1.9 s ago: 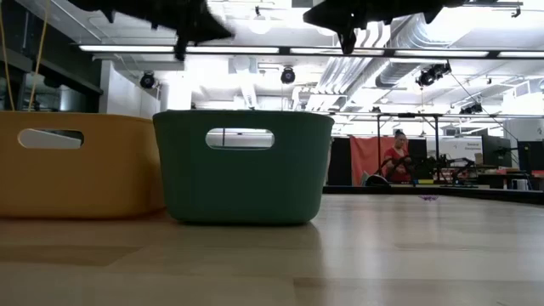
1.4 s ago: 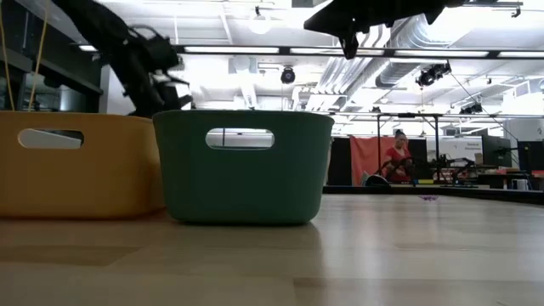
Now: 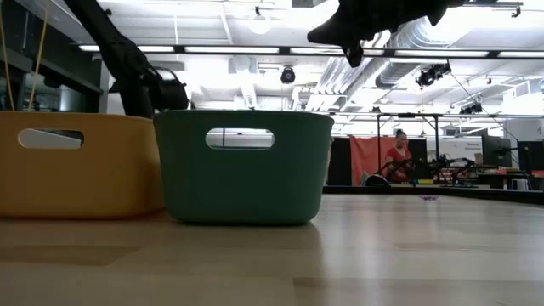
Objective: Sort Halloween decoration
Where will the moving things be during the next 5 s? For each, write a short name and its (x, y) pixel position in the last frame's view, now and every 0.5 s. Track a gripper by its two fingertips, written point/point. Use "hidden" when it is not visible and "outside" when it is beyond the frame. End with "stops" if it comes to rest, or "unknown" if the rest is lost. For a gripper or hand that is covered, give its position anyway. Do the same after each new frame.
robot's left gripper: (158, 185)/(159, 185) (202, 73)/(202, 73) outside outside outside (203, 5)/(203, 5) (128, 121)/(128, 121) (139, 182)/(139, 182) (142, 186)/(141, 186) (147, 163)/(136, 159) (224, 20)/(223, 9)
robot's right gripper: (308, 40)/(308, 40) (305, 32)/(305, 32) (300, 6)/(300, 6) outside outside outside (299, 2)/(299, 2) (301, 9)/(301, 9) (301, 13)/(301, 13) stops

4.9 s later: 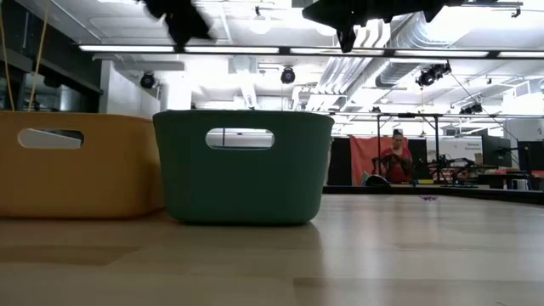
small purple Halloween decoration: (428, 198) (428, 198) (428, 198) (428, 198) (428, 198) (428, 198) (428, 198) (428, 198) (380, 116) (337, 29) hidden
robot's left gripper: (212, 50)/(208, 38) outside outside outside outside (231, 2)/(231, 2) (231, 5)/(231, 5) (231, 6)/(231, 6) (226, 2)/(226, 2) outside outside
robot's right gripper: (302, 16)/(302, 16) (302, 15)/(302, 15) (301, 10)/(301, 10) (301, 10)/(301, 10) (329, 85)/(329, 85) (384, 151)/(391, 152) (427, 191)/(442, 193) (431, 201)/(435, 201) (393, 152)/(393, 152) (336, 31)/(336, 31) outside

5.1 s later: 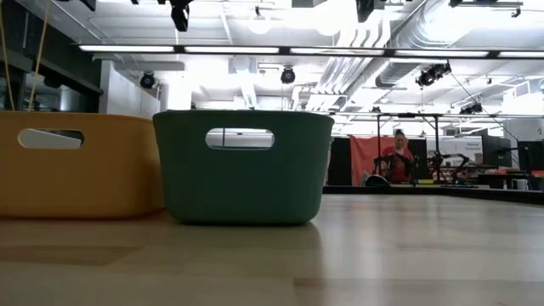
small purple Halloween decoration: hidden hidden hidden hidden (246, 46) (173, 75) (159, 84) hidden hidden hidden hidden
robot's right gripper: outside outside outside outside (252, 45)/(252, 45) (174, 76)/(174, 76) (161, 78)/(165, 88) (246, 57)/(242, 68) (339, 8)/(338, 9) outside outside

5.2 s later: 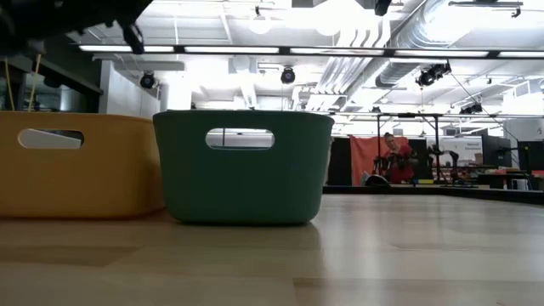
robot's left gripper: outside (157, 15)/(157, 15) (158, 19)/(158, 19) (160, 30)/(160, 30) (160, 34)/(160, 34) stops
robot's right gripper: outside outside outside (416, 7)/(416, 7) (411, 88)/(411, 88) (423, 132)/(423, 132) stops

